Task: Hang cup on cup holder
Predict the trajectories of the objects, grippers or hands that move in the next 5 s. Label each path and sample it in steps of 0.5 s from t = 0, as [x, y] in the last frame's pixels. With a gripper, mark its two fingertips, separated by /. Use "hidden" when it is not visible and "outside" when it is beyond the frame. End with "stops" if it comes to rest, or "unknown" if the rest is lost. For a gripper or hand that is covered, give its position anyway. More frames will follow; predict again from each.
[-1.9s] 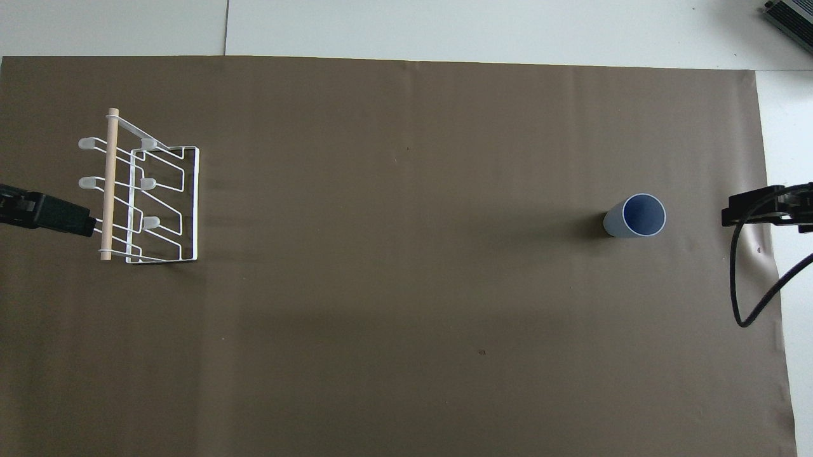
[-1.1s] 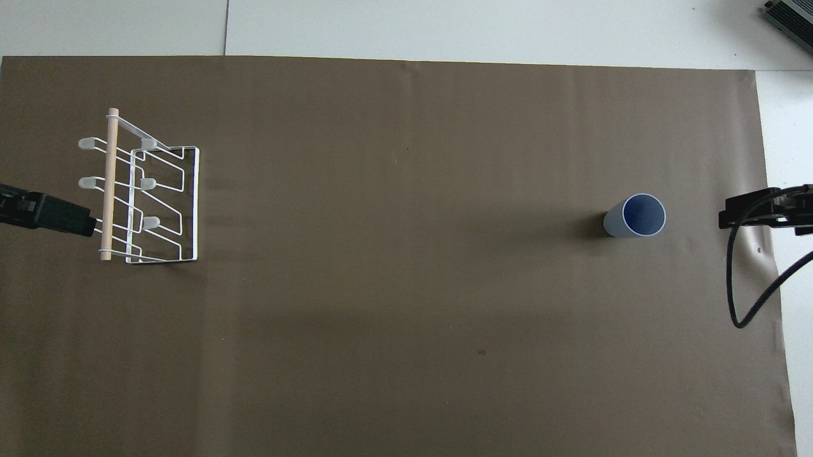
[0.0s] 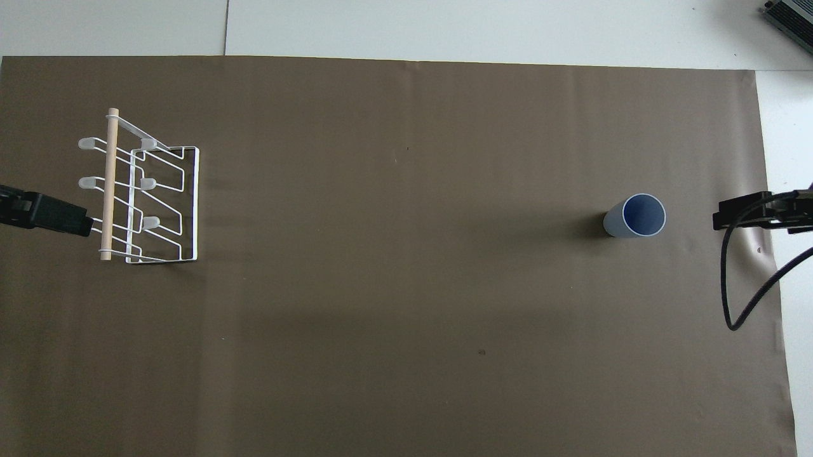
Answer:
blue cup: [635, 216] [635, 216] [635, 216] [635, 216] [635, 216] [635, 216] [635, 216] [632, 215] [636, 205] [610, 181] [559, 162]
robot's left gripper: [84, 223]/[10, 211] [84, 223]/[10, 211] [84, 223]/[10, 211] [84, 223]/[10, 211] [84, 223]/[9, 211] [84, 223]/[9, 211] [84, 223]/[10, 211] [84, 224]/[10, 212] [83, 224]/[9, 212] [85, 217]/[10, 208] [115, 204]/[45, 209]
robot's right gripper: [788, 226]/[718, 222] [772, 218]/[705, 217] [720, 203]/[666, 208] [690, 194]/[641, 200] [692, 208]/[645, 214] [679, 210]/[649, 215] [665, 212]/[648, 214] [655, 213]/[653, 213] [660, 204]/[658, 204] [636, 179]/[634, 179] [587, 164]/[585, 163]

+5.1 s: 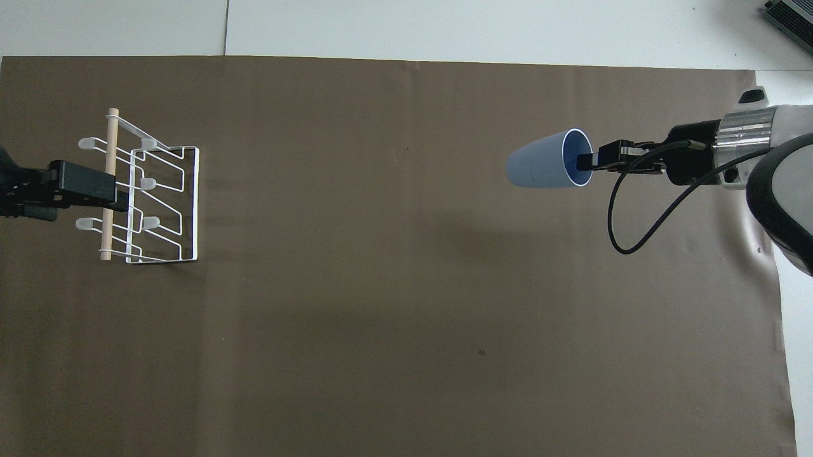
blue cup: [551, 160] [499, 150] [456, 145] [427, 140] [404, 133] [404, 133] [404, 133] [404, 133] [405, 132] [404, 132] [407, 124]
robot's left gripper: [121, 200]/[53, 209] [185, 174]/[134, 208] [252, 129]/[220, 192] [308, 98]/[298, 179] [341, 97]/[343, 180] [340, 81]/[348, 160] [375, 97]/[383, 174] [373, 95]/[383, 166] [375, 97]/[384, 159] [374, 97]/[382, 159] [371, 92]/[380, 152]
robot's right gripper: [580, 163]/[578, 163] [530, 156]/[529, 156] [482, 160]/[482, 159] [450, 156]/[450, 155] [429, 153]/[430, 151] [429, 153]/[430, 151] [429, 153]/[430, 151] [430, 153]/[430, 151] [431, 151]/[432, 150] [430, 151]/[430, 149] [426, 164]/[431, 143]

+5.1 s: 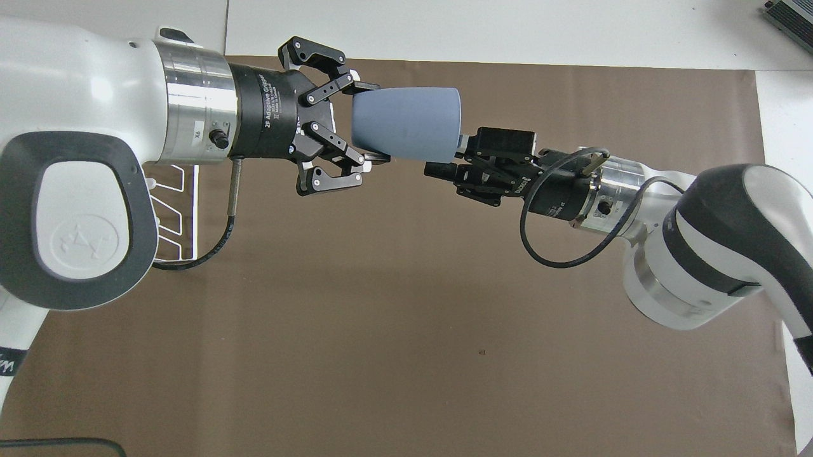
blue cup: [408, 123] [406, 123] [382, 123] [320, 126] [243, 140] [171, 123] [140, 117] [135, 123] [144, 134] [150, 143] [150, 143]
robot's left gripper: [371, 92]/[380, 152] [370, 91]/[379, 151] [348, 88]/[354, 147] [296, 88]/[292, 143] [227, 107]/[213, 152] [149, 83]/[130, 123] [119, 81]/[89, 109] [125, 92]/[92, 115] [137, 106]/[105, 128] [144, 116]/[112, 136] [144, 116]/[112, 136]
robot's right gripper: [426, 164]/[431, 142] [436, 169]/[442, 141] [487, 186]/[478, 164] [559, 191]/[522, 179] [623, 181]/[572, 185] [670, 184]/[613, 184] [748, 201]/[681, 195] [779, 222]/[710, 210] [777, 226]/[708, 214] [810, 222]/[737, 214] [803, 223]/[732, 217]

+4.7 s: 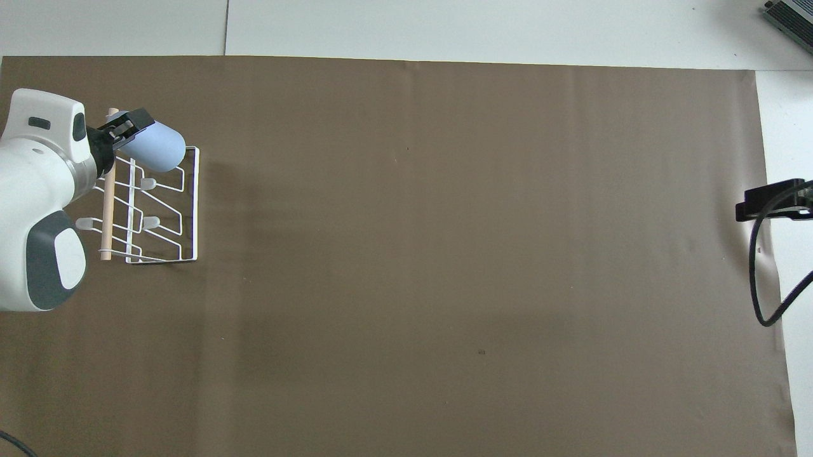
blue cup: [150, 143] [150, 143] [150, 143] [162, 148] [172, 151] stops
robot's left gripper: [144, 116]/[112, 136] [144, 116]/[112, 136] [144, 116]/[112, 136] [145, 117]/[112, 137] [147, 115]/[105, 141] [142, 119]/[92, 142] [135, 132]/[71, 147] [124, 145]/[52, 150] [108, 173]/[35, 166] [77, 196]/[6, 186] [87, 209]/[16, 198]
robot's right gripper: outside/[742, 213] [798, 227]/[728, 220] [780, 222]/[711, 215] [774, 223]/[705, 217] [780, 224]/[710, 218] [779, 225]/[710, 219] [779, 225]/[710, 219] stops

